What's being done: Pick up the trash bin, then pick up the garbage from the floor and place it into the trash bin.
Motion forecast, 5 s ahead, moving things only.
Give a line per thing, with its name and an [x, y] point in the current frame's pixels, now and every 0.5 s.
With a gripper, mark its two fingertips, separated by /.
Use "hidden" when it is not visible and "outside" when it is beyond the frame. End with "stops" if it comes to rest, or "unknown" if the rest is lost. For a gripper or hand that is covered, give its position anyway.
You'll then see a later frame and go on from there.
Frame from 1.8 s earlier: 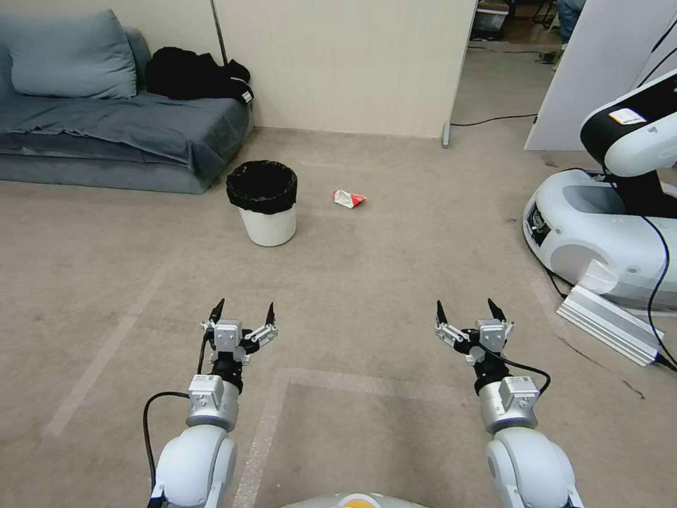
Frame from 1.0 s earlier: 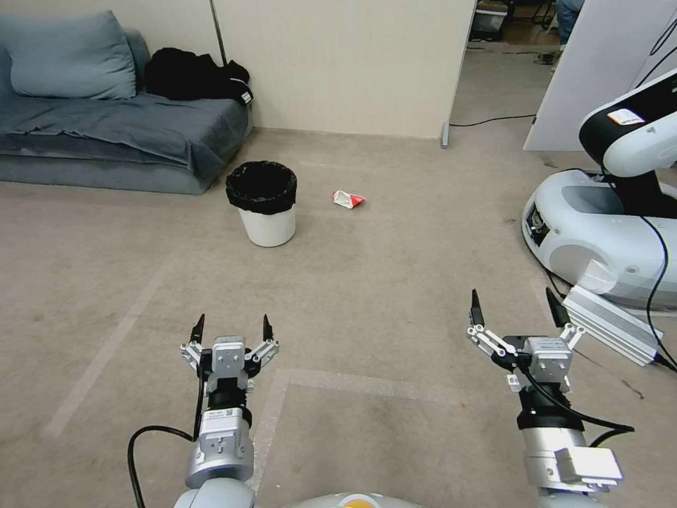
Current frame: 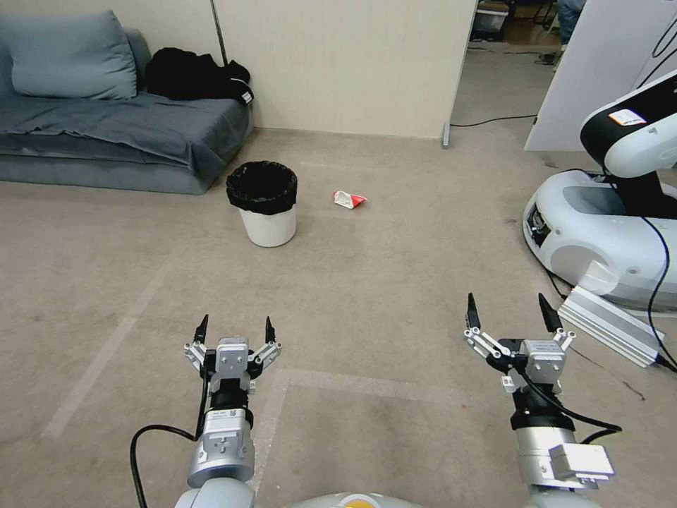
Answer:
white trash bin with black liner: [262, 202] [259, 214] [254, 231] [248, 251] [240, 272] [233, 295] [224, 325] [217, 344] stops
red and white wrapper: [349, 199] [349, 209] [351, 224] [352, 241] [353, 258] [354, 276] [356, 296] [357, 309] stops
robot's left gripper: [206, 318]/[266, 317] [203, 318]/[264, 317] [200, 316]/[261, 315] [196, 313]/[258, 311] [193, 311]/[256, 308] [193, 310]/[256, 308] [191, 309]/[254, 307] [187, 308]/[251, 306] [157, 303]/[221, 293] [124, 328]/[183, 306] [127, 354]/[180, 331]

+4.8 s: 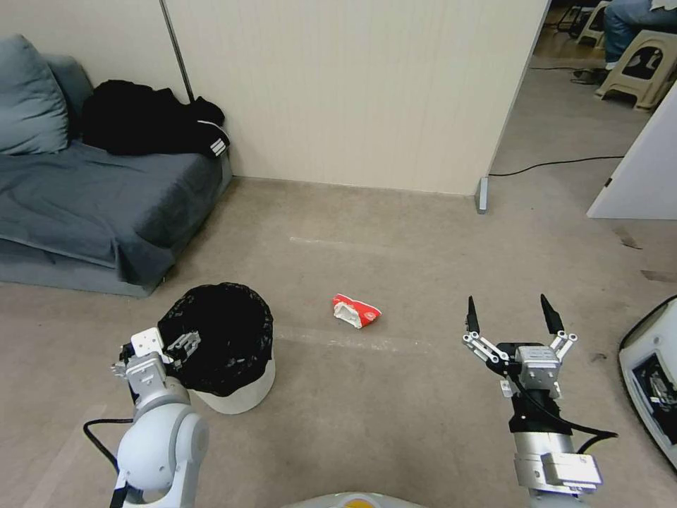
white trash bin with black liner: [216, 347] [216, 347] [213, 348] [207, 350] [217, 351] [225, 352] [248, 353] [265, 340] [269, 327] [267, 344] [251, 350]
robot's left gripper: [127, 347]/[182, 324] [131, 363]/[182, 340] [133, 375]/[181, 352] [138, 377]/[182, 355] [156, 372]/[183, 358] [170, 368]/[187, 360] [196, 363]/[205, 359] [210, 339]/[211, 339] [209, 328]/[210, 328] [203, 336]/[204, 336] [188, 340]/[189, 340]
robot's right gripper: [541, 298]/[471, 300] [538, 302]/[470, 303] [536, 303]/[468, 304] [535, 304]/[468, 305] [535, 303]/[468, 304] [533, 302]/[466, 304] [533, 300]/[466, 301] [534, 296]/[465, 299] [534, 295]/[465, 298] [535, 284]/[463, 290] [528, 292]/[458, 298]

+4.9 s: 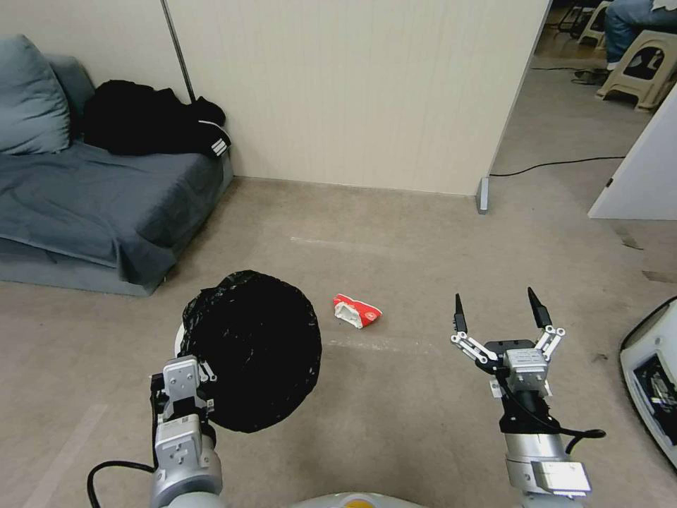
white trash bin with black liner: [250, 350] [254, 349] [259, 347] [259, 345] [259, 345] [260, 344] [260, 344] [264, 335] stops
red and white wrapper: [357, 311] [357, 311] [357, 311] [357, 329] [358, 343] [358, 356] [358, 369] stops
robot's left gripper: [186, 342]/[187, 342] [197, 335]/[198, 335] [196, 338]/[197, 338] [196, 336]/[197, 336] [196, 336]/[197, 335] [198, 335]/[199, 334] [198, 331]/[199, 331] [204, 326]/[205, 326] [204, 327]/[205, 326] [198, 327]/[199, 327] [203, 331]/[204, 331]
robot's right gripper: [528, 291]/[458, 297] [531, 292]/[460, 297] [529, 292]/[460, 297] [525, 294]/[457, 300] [523, 297]/[455, 303] [530, 285]/[460, 291] [479, 258]/[423, 280] [379, 290]/[351, 329] [328, 346]/[315, 391] [346, 356]/[335, 397] [358, 353]/[345, 390]

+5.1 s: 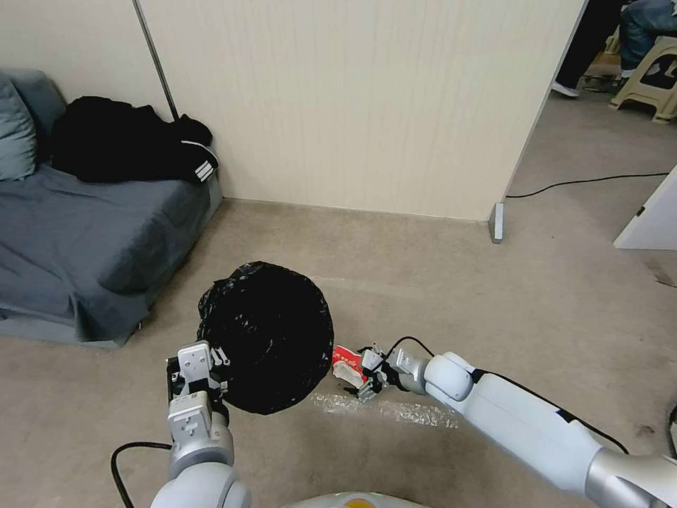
white trash bin with black liner: [267, 338] [269, 341] [271, 342] [273, 341] [273, 349] [282, 352] [293, 349] [302, 350] [310, 354] [307, 353] [292, 353]
red and white wrapper: [358, 369] [355, 369] [358, 367] [376, 348] [386, 290] [353, 283] [334, 322] [320, 333] [308, 341] [288, 360] [274, 362]
robot's left gripper: [204, 332]/[205, 331] [206, 334]/[207, 334] [209, 335]/[210, 335] [215, 336]/[215, 336] [212, 343]/[213, 342] [225, 342]/[226, 342] [233, 337]/[234, 336] [243, 339]/[244, 339] [254, 340]/[254, 340] [250, 338]/[250, 338] [238, 342]/[238, 342]
robot's right gripper: [358, 353]/[345, 389] [341, 364]/[333, 382] [342, 371]/[341, 372] [364, 350]/[364, 350] [383, 263]/[383, 263] [339, 284]/[338, 284] [318, 328]/[318, 329] [299, 335]/[299, 336] [296, 329]/[287, 339] [310, 326]/[283, 361] [336, 297]/[296, 344]

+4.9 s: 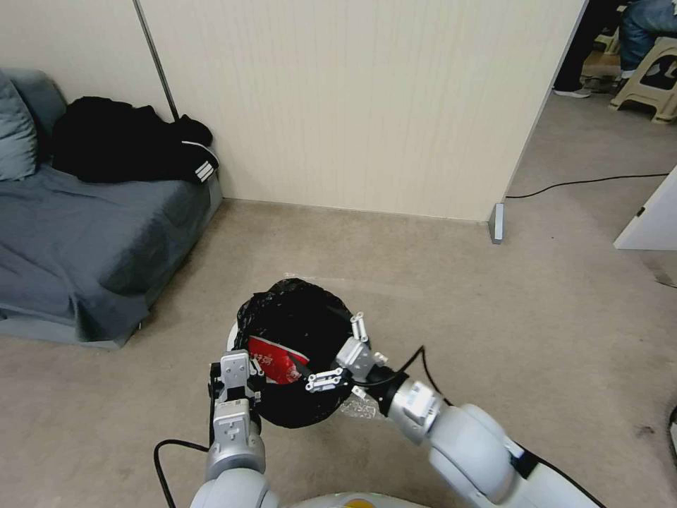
red and white wrapper: [275, 361] [269, 365] [266, 359] [265, 358] stops
robot's left gripper: [239, 340]/[239, 340] [232, 344]/[233, 344] [230, 340]/[231, 340] [227, 339]/[228, 339] stops
robot's right gripper: [327, 307]/[290, 354] [410, 256]/[351, 283] [453, 273]/[390, 287] [471, 283]/[408, 296] [480, 284]/[416, 294] [475, 281]/[412, 292] [476, 281]/[413, 292] [475, 283]/[412, 295] [470, 283]/[408, 296] [464, 283]/[402, 296] [462, 285]/[401, 299]

